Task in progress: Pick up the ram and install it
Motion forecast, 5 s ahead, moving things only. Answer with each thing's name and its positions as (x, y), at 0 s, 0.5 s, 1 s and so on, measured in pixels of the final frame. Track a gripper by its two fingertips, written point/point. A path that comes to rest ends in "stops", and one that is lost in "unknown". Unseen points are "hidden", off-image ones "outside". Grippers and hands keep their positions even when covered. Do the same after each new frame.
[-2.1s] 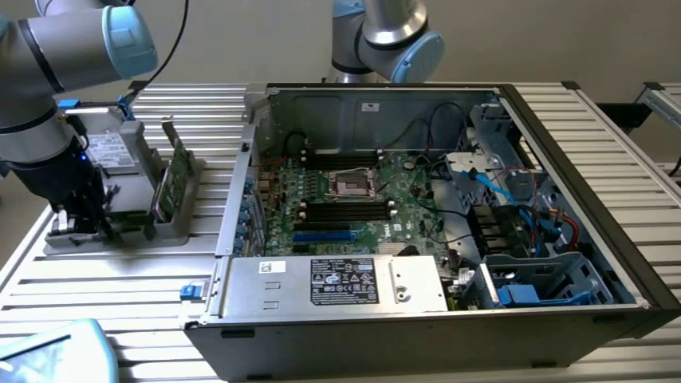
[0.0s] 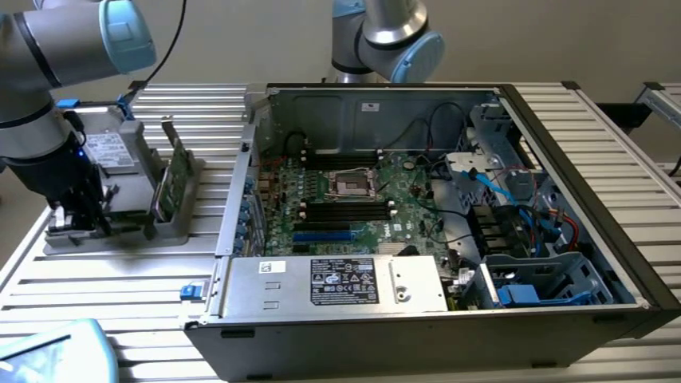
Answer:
green RAM stick: (99, 226) (97, 225) (95, 224) (92, 223) (88, 220) (83, 216) (78, 212) (73, 203) (73, 192) (74, 180) (76, 167)
gripper: (101, 231)/(100, 233) (99, 229)/(98, 232) (98, 228)/(97, 230) (95, 225)/(95, 228) (91, 222)/(91, 225) (87, 218)/(86, 220) (84, 212)/(83, 215) (81, 204)/(81, 207) (82, 193)/(82, 196) (86, 181)/(85, 184) (89, 168)/(88, 171)

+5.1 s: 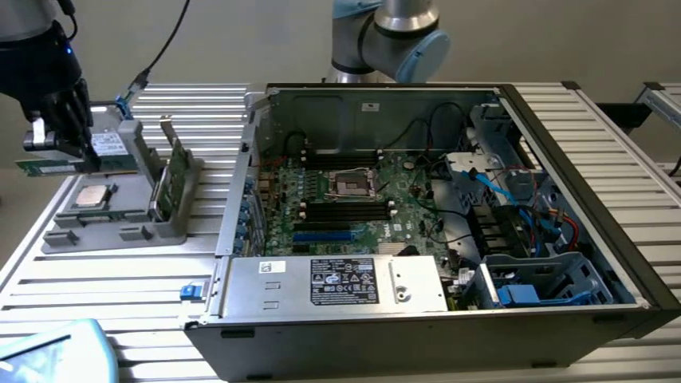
green RAM stick: (77, 165) (85, 155) (95, 150) (106, 145) (120, 142) (135, 140) (152, 138) (168, 136) (184, 133) (202, 131) (219, 130)
gripper: (90, 165)/(89, 168) (96, 155)/(96, 158) (107, 150)/(107, 152) (119, 145)/(119, 147) (132, 141)/(132, 144) (148, 139)/(148, 142) (163, 138)/(163, 140) (179, 136)/(179, 138) (196, 133)/(196, 136) (213, 131)/(213, 134) (230, 129)/(230, 132)

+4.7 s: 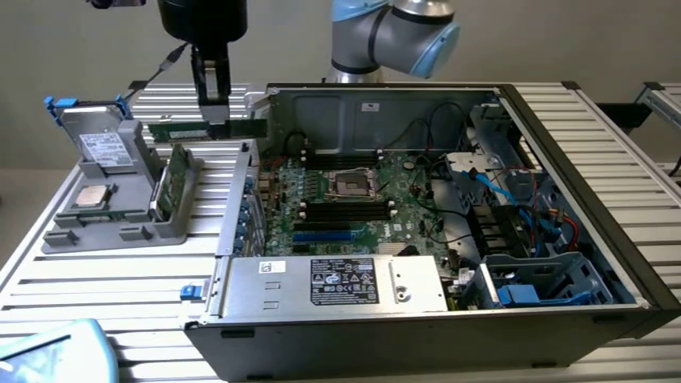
green RAM stick: (209, 131) (227, 130) (241, 129) (250, 129) (259, 129) (270, 129) (280, 129) (288, 129) (295, 129) (300, 130) (306, 130)
gripper: (220, 130)/(220, 133) (237, 129)/(237, 131) (255, 129)/(256, 131) (268, 128)/(269, 131) (273, 129)/(273, 131) (278, 129)/(279, 131) (290, 129)/(291, 131) (300, 129)/(301, 131) (305, 129)/(305, 132) (309, 130)/(310, 133) (315, 131)/(315, 133)

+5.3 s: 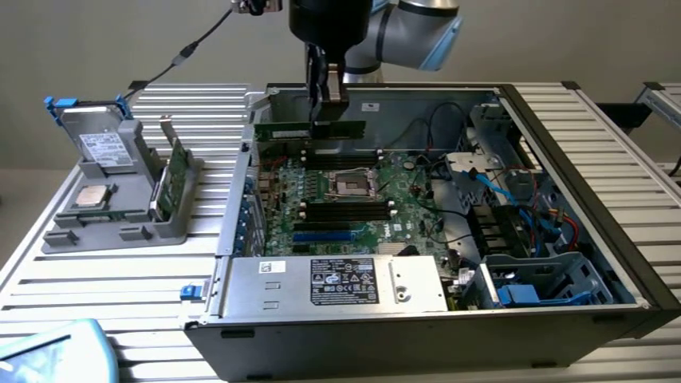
green RAM stick: (310, 131) (318, 131) (326, 132) (334, 134) (340, 135) (345, 138) (349, 140) (353, 143) (356, 146) (359, 151) (359, 156)
gripper: (318, 131)/(319, 133) (326, 132)/(326, 134) (334, 132)/(335, 135) (342, 133)/(343, 135) (349, 135)/(349, 137) (353, 137)/(353, 140) (357, 141)/(357, 143) (361, 144)/(361, 146) (364, 147)/(364, 149) (366, 150)/(366, 153) (367, 155)/(367, 157)

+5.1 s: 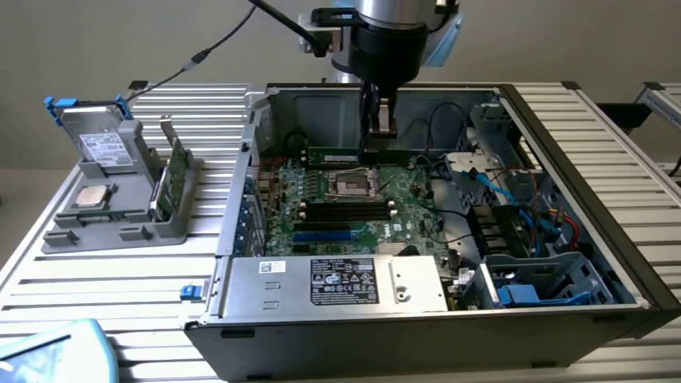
green RAM stick: (360, 157) (359, 161) (358, 166) (356, 170) (356, 173) (355, 174) (353, 174) (353, 178) (351, 181) (349, 186) (347, 188)
gripper: (367, 156)/(367, 158) (367, 162)/(367, 164) (365, 166)/(366, 168) (363, 170)/(364, 172) (363, 172)/(364, 174) (362, 175)/(363, 177) (361, 174)/(362, 176) (360, 177)/(361, 179) (358, 181)/(358, 184) (354, 186)/(355, 188) (354, 189)/(354, 191)

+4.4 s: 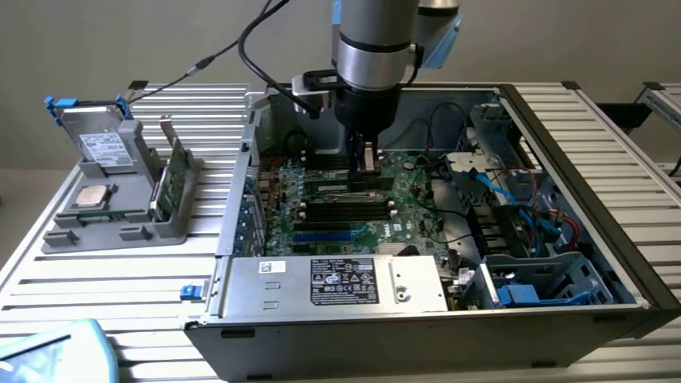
green RAM stick: (349, 185) (348, 188) (347, 190) (347, 193) (347, 196) (348, 198) stops
gripper: (355, 185)/(355, 187) (354, 188)/(354, 191) (353, 191)/(354, 193) (353, 193)/(353, 195) (353, 195)/(354, 197) (354, 198)/(355, 200) stops

